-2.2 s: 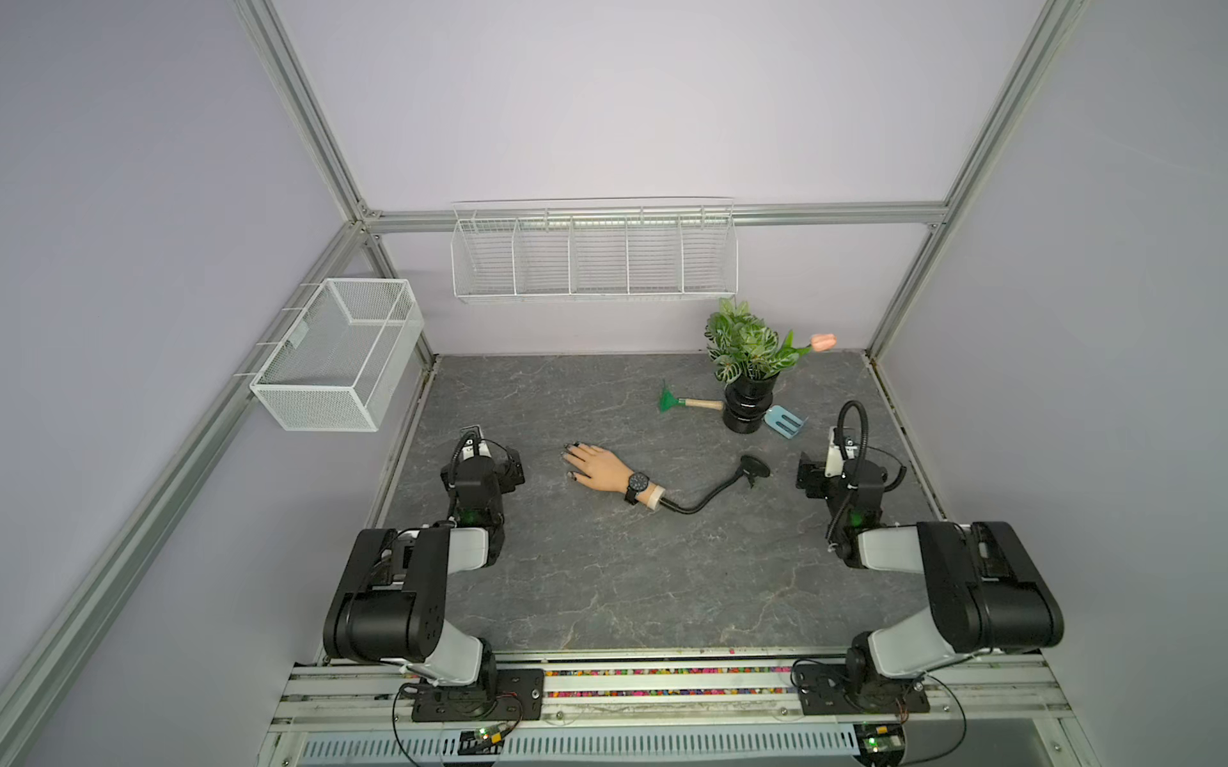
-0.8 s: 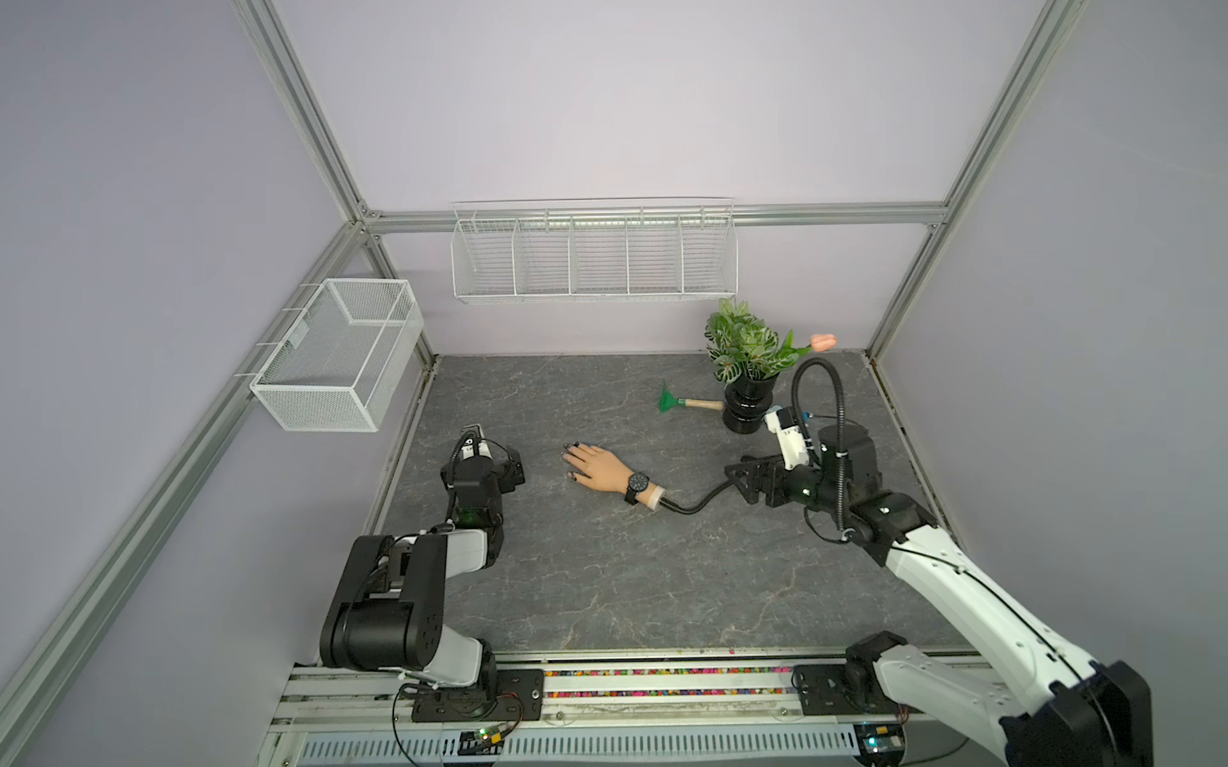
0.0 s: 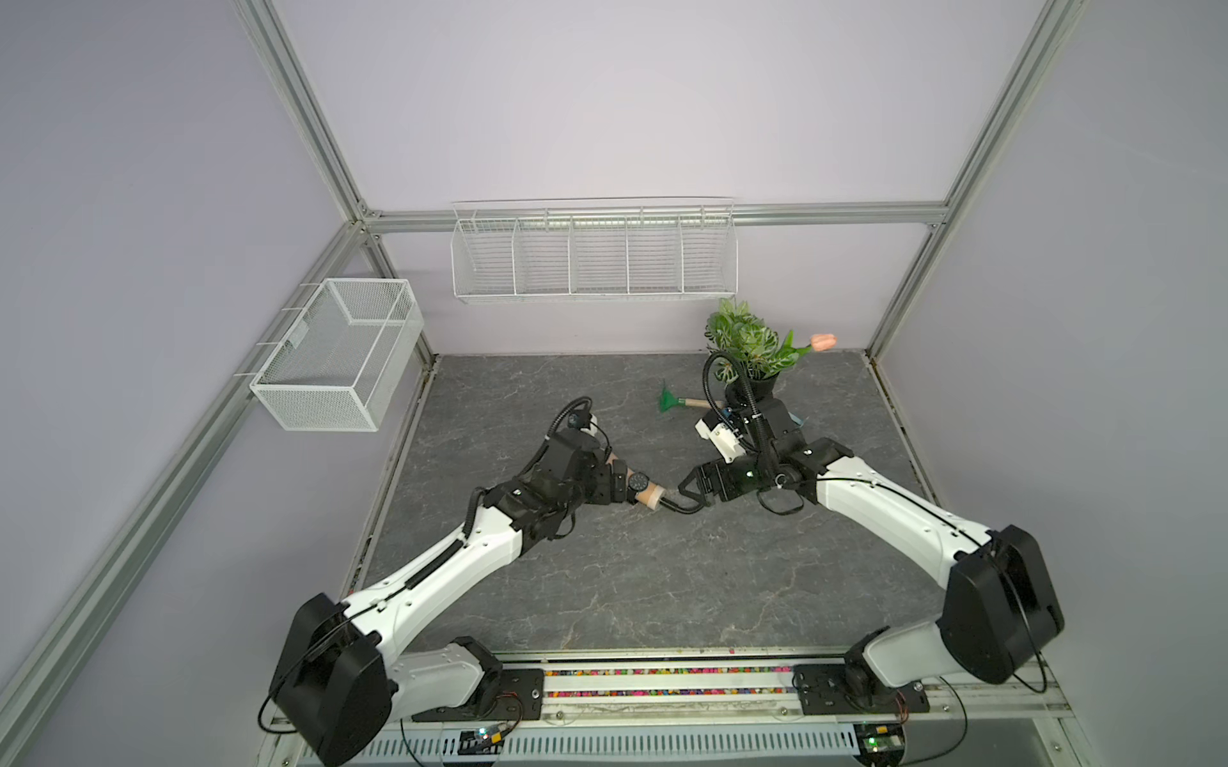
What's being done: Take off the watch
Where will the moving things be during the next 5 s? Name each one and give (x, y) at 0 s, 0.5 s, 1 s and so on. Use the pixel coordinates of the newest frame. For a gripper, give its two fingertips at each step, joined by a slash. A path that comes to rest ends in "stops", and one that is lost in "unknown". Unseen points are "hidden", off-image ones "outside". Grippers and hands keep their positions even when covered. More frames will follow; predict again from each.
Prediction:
mannequin hand: (612, 474) (613, 474) (614, 474) (608, 482) (607, 492) (610, 499) (611, 511) (615, 527) (619, 532) (620, 510) (618, 510)
black wristwatch: (637, 487) (637, 487) (636, 488) (629, 493) (630, 499) (636, 505) (639, 511) (645, 519) (649, 515) (639, 481) (633, 477)
robot's left gripper: (578, 467)/(624, 469) (582, 476)/(627, 472) (561, 477)/(608, 470) (547, 482)/(597, 476) (557, 464)/(591, 505) (584, 487)/(587, 533) (592, 489)/(593, 510) (594, 525)/(594, 534) (609, 525)/(610, 532) (607, 510)/(621, 523) (591, 453)/(617, 480)
robot's right gripper: (680, 490)/(709, 479) (657, 508)/(682, 483) (642, 514)/(667, 486) (637, 514)/(649, 500) (640, 522)/(650, 515) (646, 520)/(655, 518) (647, 522)/(656, 521) (647, 512)/(668, 501) (670, 481)/(697, 466) (683, 480)/(716, 469) (662, 494)/(696, 472)

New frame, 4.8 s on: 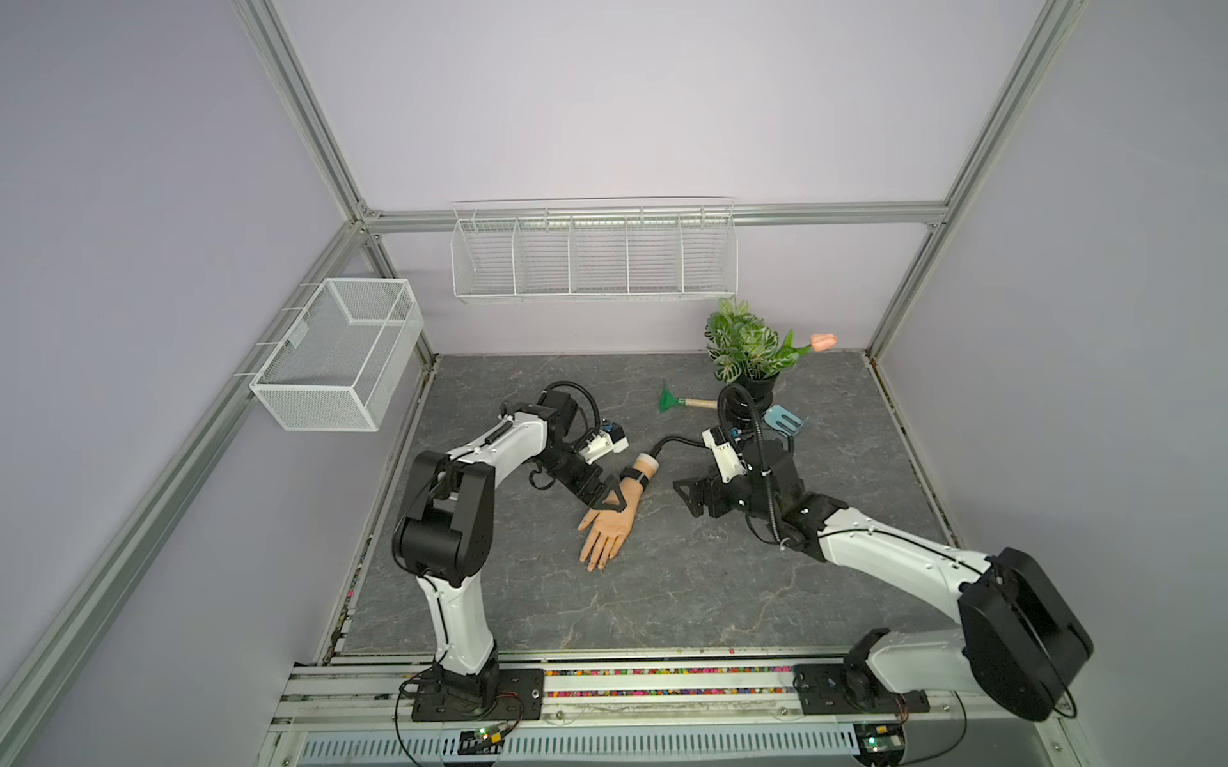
black wristwatch: (633, 477) (633, 477) (638, 478) (643, 482) (641, 488) (639, 493) (645, 493) (659, 496) (662, 497) stops
robot's left gripper: (602, 490)/(625, 507) (576, 419)/(609, 453) (559, 452)/(596, 483) (556, 453)/(594, 483) (560, 455)/(598, 484) (562, 459)/(600, 487) (563, 460)/(601, 486) (597, 445)/(625, 461) (638, 464)/(655, 464) (644, 496)/(655, 493) (639, 504)/(648, 502)
robot's right gripper: (674, 485)/(708, 470) (633, 483)/(656, 456) (623, 478)/(640, 462) (633, 482)/(644, 469) (635, 490)/(645, 480) (636, 497)/(647, 485) (641, 494)/(648, 486) (665, 503)/(671, 496) stops

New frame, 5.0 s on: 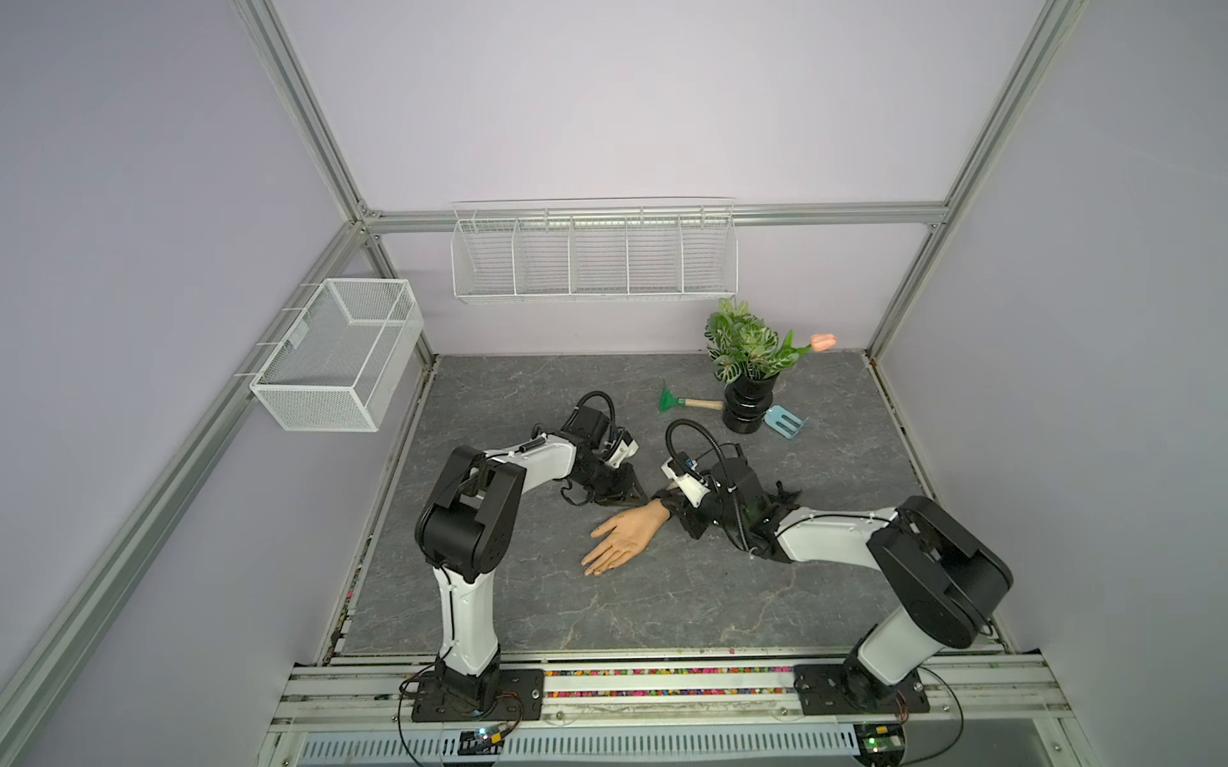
robot's left gripper: (639, 504)/(648, 502) (637, 486)/(647, 485) (629, 485)/(641, 483) (622, 483)/(633, 480) (619, 485)/(630, 482) (617, 484)/(629, 481) (624, 467)/(635, 463) (646, 458)/(669, 445) (641, 487)/(658, 476) (644, 487)/(658, 483) (645, 489)/(657, 488)
robot's right gripper: (663, 502)/(669, 495) (665, 499)/(689, 478) (671, 496)/(689, 484) (664, 502)/(679, 489) (667, 502)/(678, 491) (668, 510)/(678, 499) (677, 501)/(681, 496) (679, 498)/(682, 496) (663, 491)/(665, 489) stops

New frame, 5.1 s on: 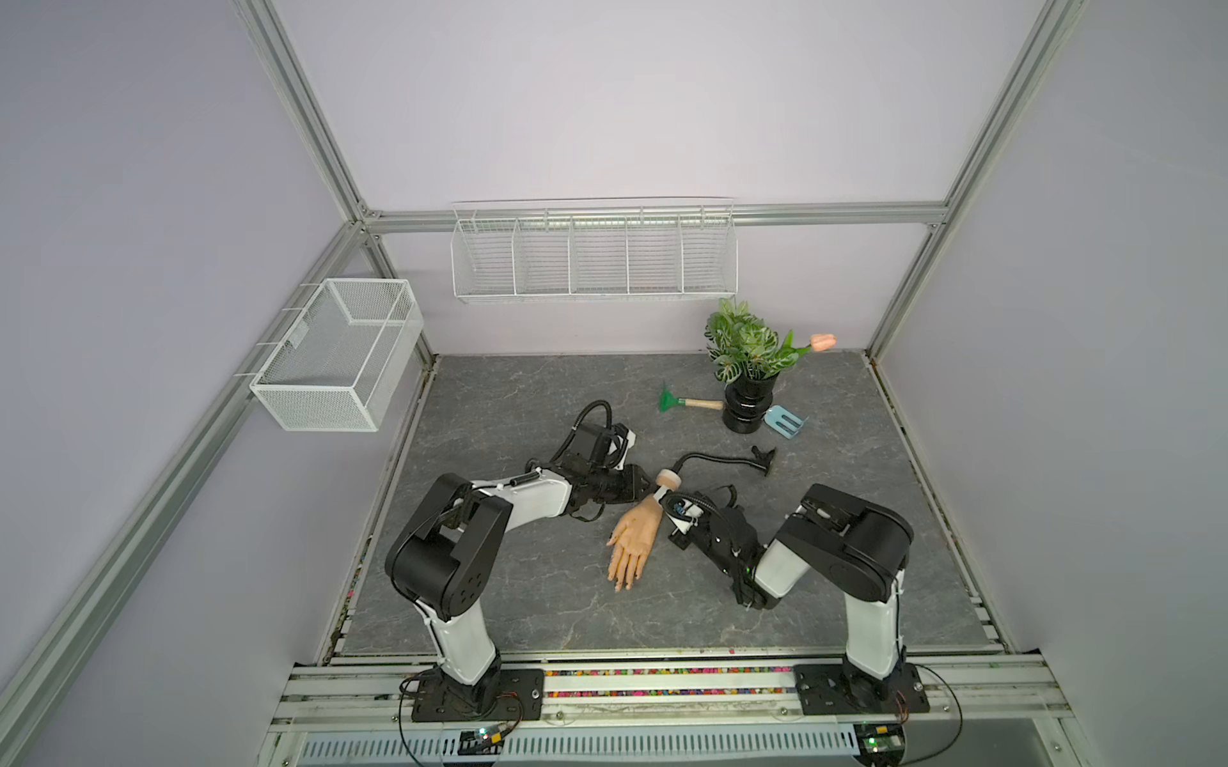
robot's left gripper: (644, 490)/(656, 488) (643, 486)/(653, 485) (622, 491)/(631, 489) (654, 467)/(668, 467) (663, 489)/(670, 490) (667, 485)/(676, 487) (664, 488)/(672, 490) (669, 486)/(671, 486) (641, 488)/(643, 489) (625, 477)/(638, 476) (624, 470)/(639, 469)
robot's right gripper: (660, 494)/(661, 493) (664, 492)/(666, 491) (677, 493)/(678, 492) (674, 495)/(676, 493) (674, 496)/(677, 494) (674, 497)/(676, 495) (675, 498)/(677, 497) (682, 495)/(684, 494) (708, 501)/(710, 500) (662, 465)/(678, 456) (656, 498)/(671, 485)

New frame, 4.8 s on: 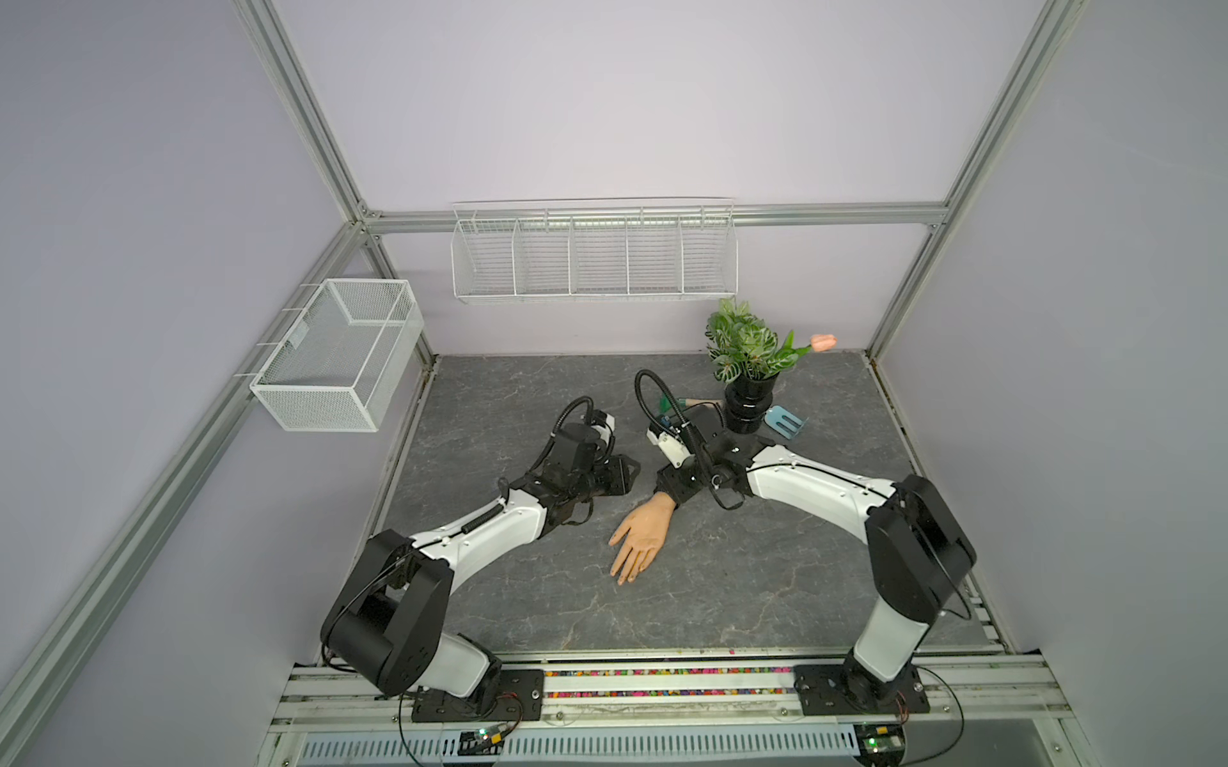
mannequin hand: (647, 525) (647, 525) (647, 525) (652, 526) (656, 527) (656, 530) (661, 536) (668, 538) (676, 537) stops
black wristwatch: (666, 493) (666, 495) (666, 499) (673, 500) (681, 501) (684, 505) (687, 510) (695, 512) (704, 513) (714, 514) (716, 514)
robot's left gripper: (625, 468)/(640, 467) (623, 471)/(638, 470) (622, 472)/(638, 470) (634, 475)/(648, 470) (673, 483)/(686, 480) (674, 492)/(682, 491) (676, 498)/(683, 498) (666, 506)/(674, 505) (657, 486)/(674, 485) (695, 491)/(711, 490) (717, 492)/(719, 491)
robot's right gripper: (658, 485)/(675, 473) (655, 499)/(669, 485) (664, 495)/(671, 487) (682, 505)/(690, 497) (677, 502)/(685, 496) (678, 506)/(686, 501) (689, 511)/(696, 508) (706, 508)/(711, 506) (698, 513)/(729, 501) (737, 493)/(771, 505) (740, 500)/(773, 514)

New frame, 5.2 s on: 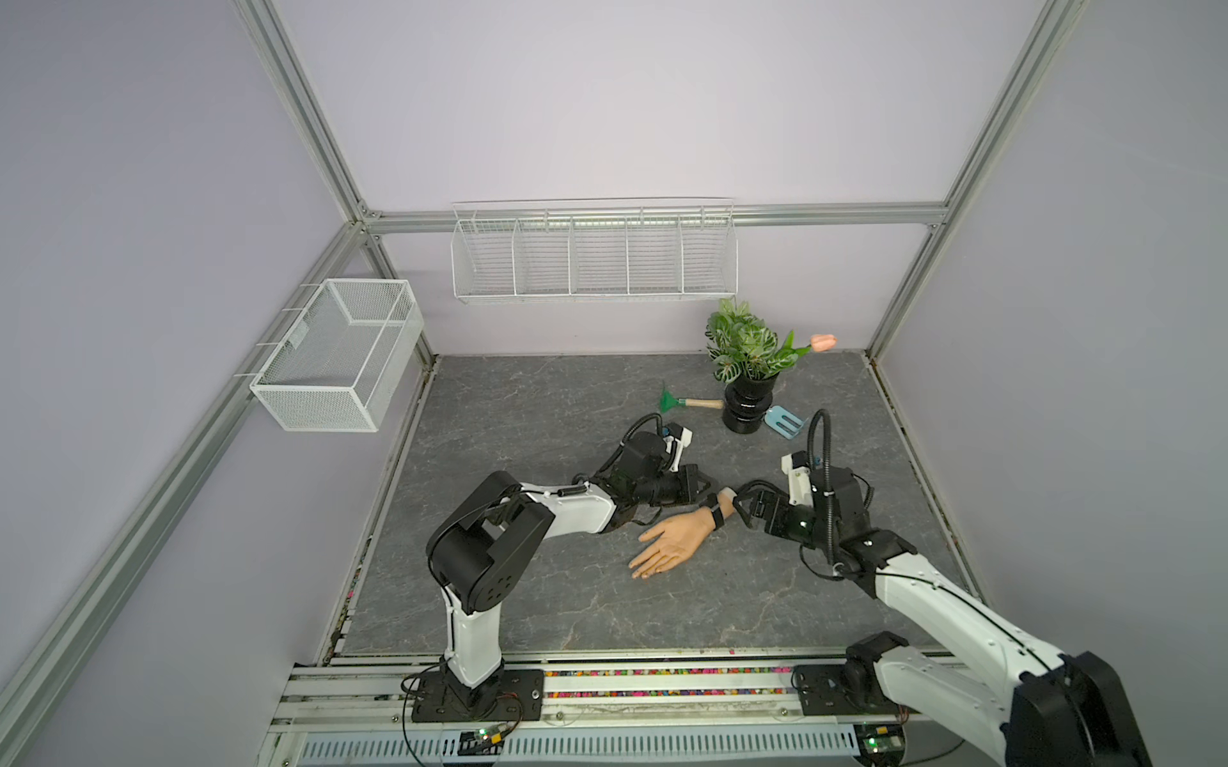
mannequin hand: (685, 533) (656, 523) (638, 528) (632, 529) (630, 527) (641, 526) (652, 524) (658, 524) (658, 525) (664, 527) (678, 530)
black wristwatch: (716, 514) (683, 500) (667, 498) (661, 494) (660, 492) (671, 490) (681, 488) (687, 488) (690, 488) (698, 483) (715, 474)
robot's left gripper: (715, 485)/(717, 485) (674, 474)/(676, 473) (660, 476)/(662, 475) (658, 479)/(660, 478) (656, 484)/(658, 483) (628, 470)/(660, 469) (629, 481)/(664, 494) (662, 466)/(692, 493) (661, 468)/(686, 488) (659, 468)/(677, 478) (655, 467)/(677, 476)
robot's right gripper: (733, 501)/(768, 510) (689, 514)/(709, 500) (662, 515)/(688, 492) (662, 505)/(687, 487) (663, 501)/(676, 492) (688, 502)/(690, 500) (699, 498)/(701, 497) (697, 494)/(698, 493) (696, 495)/(698, 494) (697, 496)/(699, 495) (714, 497)/(716, 497)

